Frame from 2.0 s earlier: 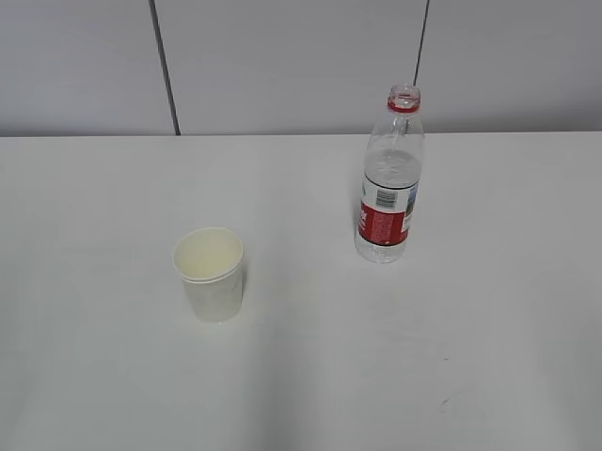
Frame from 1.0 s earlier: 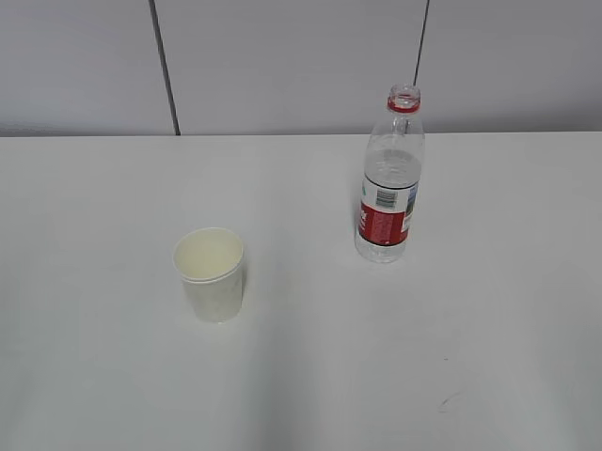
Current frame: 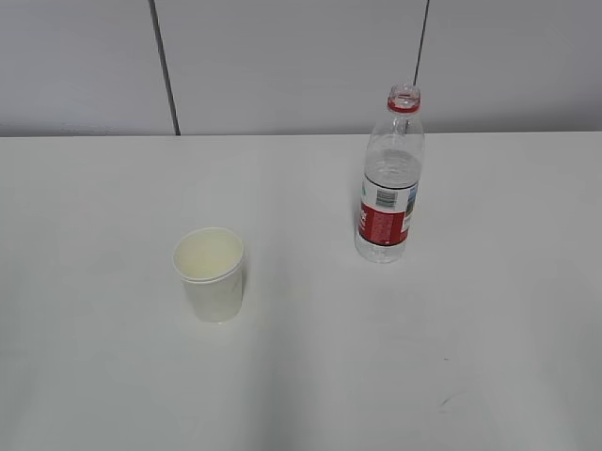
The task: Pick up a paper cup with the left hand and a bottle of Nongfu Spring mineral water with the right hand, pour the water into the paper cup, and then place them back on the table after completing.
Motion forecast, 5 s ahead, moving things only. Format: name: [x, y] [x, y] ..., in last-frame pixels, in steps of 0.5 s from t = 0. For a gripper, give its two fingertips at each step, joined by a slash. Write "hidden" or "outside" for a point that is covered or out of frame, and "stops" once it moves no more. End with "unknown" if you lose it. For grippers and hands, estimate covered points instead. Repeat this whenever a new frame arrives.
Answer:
robot's left gripper: outside outside outside outside outside outside outside outside outside [21, 225]/[76, 238] [77, 264]/[124, 284]
robot's right gripper: outside outside outside outside outside outside outside [596, 157]/outside [577, 178]/outside [561, 185]/outside [556, 193]/outside

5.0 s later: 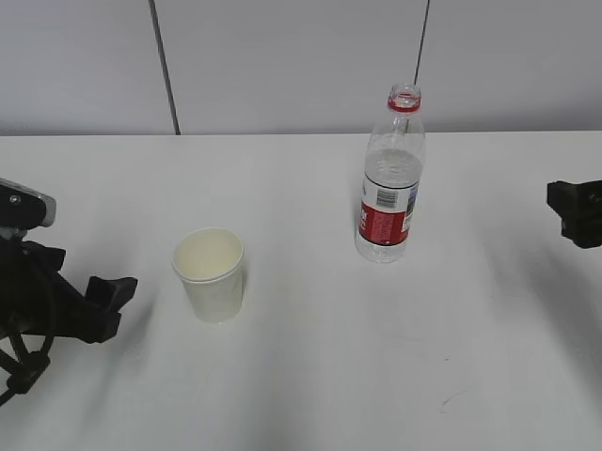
robot's left gripper: [75, 262]/[123, 282] [86, 290]/[129, 310] [82, 282]/[123, 303] [118, 347]/[150, 378] [131, 334]/[168, 369] [161, 303]/[196, 336] [182, 285]/[216, 315] [198, 268]/[231, 297] [201, 273]/[232, 301] stops
robot's right gripper: [556, 194]/outside [551, 194]/outside [550, 193]/outside [550, 193]/outside [550, 193]/outside [550, 193]/outside [550, 193]/outside [550, 192]/outside [550, 186]/outside [543, 187]/[600, 173] [450, 215]/[490, 193]

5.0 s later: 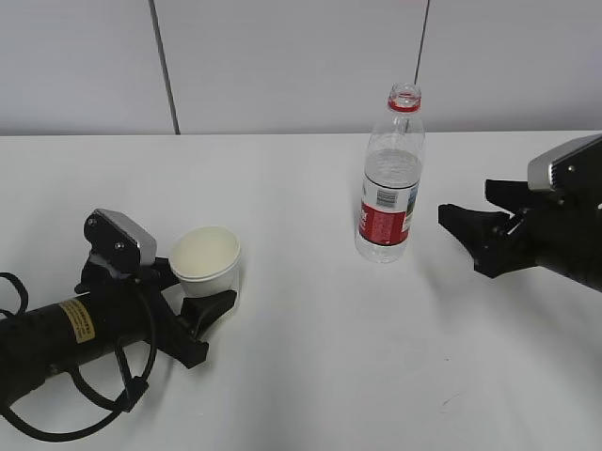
white paper cup: [208, 272] [208, 272] [208, 272] [208, 270] [216, 255] [229, 239] [238, 245] [241, 251] [247, 262] [249, 270] [250, 274]
clear water bottle with red label: [390, 182] [390, 182] [390, 182] [390, 182] [387, 180] [368, 170] [335, 157] [316, 158] [308, 162] [302, 154] [299, 148]
robot's left gripper: [203, 275]/[228, 298] [203, 275]/[228, 297] [203, 275]/[228, 297] [203, 275]/[228, 297] [208, 258]/[233, 280] [227, 242]/[251, 264] [235, 249]/[257, 272] [241, 256]/[261, 282] [245, 262]/[263, 290] [245, 269]/[262, 297] [248, 274]/[264, 304]
robot's right gripper: [447, 214]/[486, 193] [412, 224]/[451, 202] [375, 203]/[412, 177] [364, 211]/[399, 189] [368, 206]/[395, 189] [353, 189]/[377, 168] [324, 178]/[341, 145] [311, 180]/[320, 141] [312, 179]/[315, 139] [307, 160]/[309, 119] [309, 152]/[309, 112]

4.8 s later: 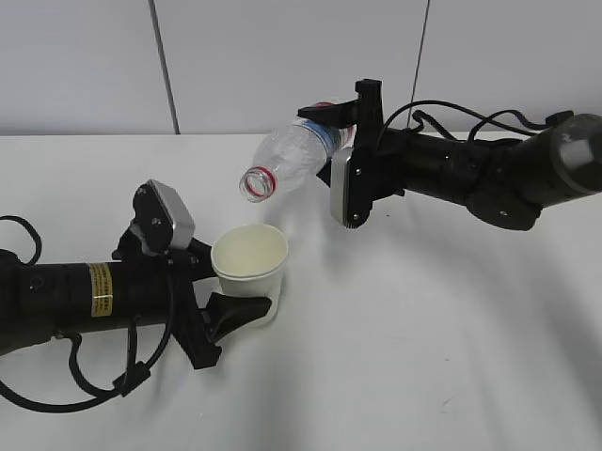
white paper cup: [250, 273] [250, 274] [250, 274] [250, 274] [252, 269] [254, 266] [254, 265] [254, 265] [254, 265] [249, 254] [231, 232]
clear water bottle with red label: [299, 148] [298, 146] [296, 144] [298, 137] [299, 135] [299, 133] [299, 133] [299, 132] [298, 132] [315, 129] [336, 121]
robot's left gripper: [247, 273]/[263, 303] [248, 274]/[264, 304] [248, 274]/[264, 304] [248, 274]/[264, 304] [250, 271]/[266, 301] [254, 265]/[270, 295] [254, 265]/[270, 295] [254, 265]/[270, 295] [254, 265]/[270, 295] [250, 258]/[268, 286] [236, 236]/[257, 261]
robot's right gripper: [308, 154]/[309, 114] [310, 151]/[308, 112] [305, 140]/[305, 101] [308, 136]/[308, 96] [309, 134]/[309, 95] [310, 132]/[310, 93] [310, 131]/[310, 92] [310, 130]/[310, 92] [310, 128]/[309, 90] [309, 139]/[313, 99] [327, 125]/[356, 100]

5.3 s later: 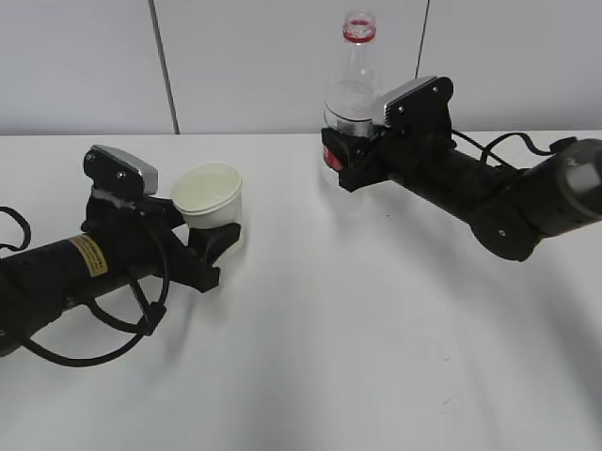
white paper cup: [210, 209] [176, 191] [177, 222] stops
clear water bottle with red label: [351, 111] [399, 161] [415, 173] [415, 174] [418, 175] stops
robot's left gripper: [208, 214]/[235, 230] [173, 199]/[204, 211] [173, 228]/[203, 239] [173, 237]/[204, 247] [158, 248]/[196, 260] [138, 269]/[178, 282] [85, 258]/[131, 268] [34, 234]/[83, 241] [23, 230]/[71, 235] [17, 185]/[64, 189] outside/[42, 168]
robot's right gripper: [333, 136]/[363, 119] [372, 183]/[405, 174] [389, 196]/[423, 186] [389, 196]/[424, 186] [393, 203]/[439, 191] [417, 242]/[465, 231] [478, 245]/[534, 241] [532, 234]/[589, 236] [535, 213]/[589, 217] [544, 199]/[598, 200] [570, 191]/outside

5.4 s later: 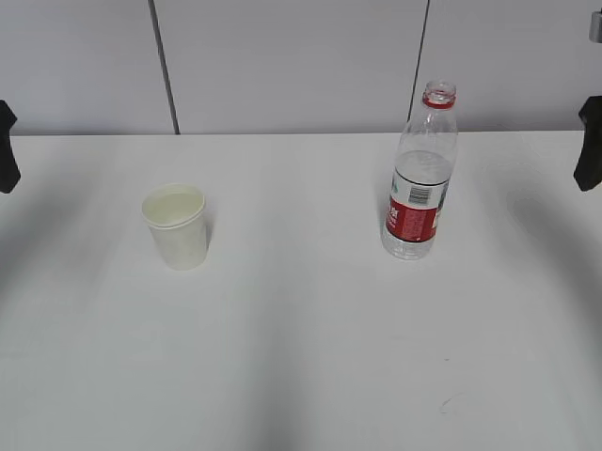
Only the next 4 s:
robot's left gripper: outside/[8, 175] outside outside outside outside stops
robot's right gripper: [587, 183]/outside [595, 155]/outside outside outside outside outside stops

